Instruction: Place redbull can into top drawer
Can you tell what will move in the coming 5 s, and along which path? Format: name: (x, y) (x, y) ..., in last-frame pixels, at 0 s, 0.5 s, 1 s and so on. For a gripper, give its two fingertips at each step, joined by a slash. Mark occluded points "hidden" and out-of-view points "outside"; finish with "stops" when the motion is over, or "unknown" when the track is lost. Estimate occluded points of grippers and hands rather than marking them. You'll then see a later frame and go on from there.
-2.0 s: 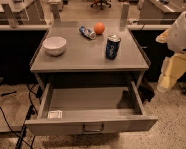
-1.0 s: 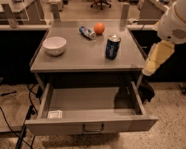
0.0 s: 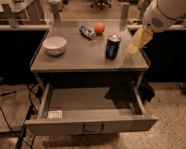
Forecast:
robot gripper: (128, 55)/(144, 17) (121, 45)/(138, 12) (115, 36)/(131, 6) (106, 29)/(122, 5) (98, 29)/(113, 7) (94, 32)/(109, 11) (90, 35)/(105, 15) (86, 38)/(100, 19) (83, 39)/(96, 21) (79, 41)/(93, 23) (78, 41)/(92, 24)

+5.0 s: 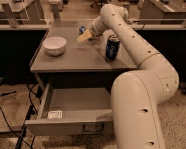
blue and silver Red Bull can: (87, 33) (87, 33) (87, 33) (87, 33) (87, 33) (87, 33) (86, 33) (88, 26) (91, 20) (92, 16) (91, 16)
robot gripper: (78, 41)/(92, 24) (79, 42)/(92, 25) (80, 43)/(93, 26) (83, 41)/(91, 29) (84, 40)/(91, 30) (86, 40)/(90, 31) (87, 39)/(90, 32) (90, 34)/(94, 27) (94, 29)/(98, 21) (96, 26)/(100, 17) (95, 25)/(100, 16)

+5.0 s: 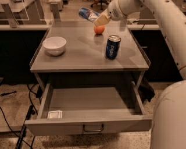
blue and silver Red Bull can: (91, 16) (89, 13) (88, 13) (87, 14) (90, 16) (96, 26) (100, 46) (96, 65) (96, 75) (97, 82) (97, 94)
robot gripper: (95, 25)/(100, 16) (96, 23)/(101, 13) (98, 24)/(101, 12) (97, 25)/(101, 12) (100, 26)/(104, 12) (108, 37)/(112, 21) (112, 57)/(114, 39) (108, 75)/(108, 59) (107, 84)/(106, 69) (107, 90)/(106, 75) (107, 101)/(105, 87)

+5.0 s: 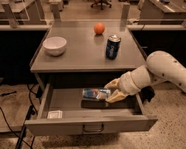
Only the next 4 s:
blue and silver Red Bull can: (97, 94) (96, 99) (95, 102) (94, 103) (92, 102) (90, 103) (90, 103) (89, 104) (89, 105)
robot gripper: (107, 101)/(105, 87) (106, 106)/(104, 92) (104, 108)/(103, 95) (102, 109)/(101, 97) (99, 109)/(99, 97) (97, 109)/(97, 97) (97, 109)/(97, 97) (99, 112)/(97, 96) (102, 116)/(98, 91)

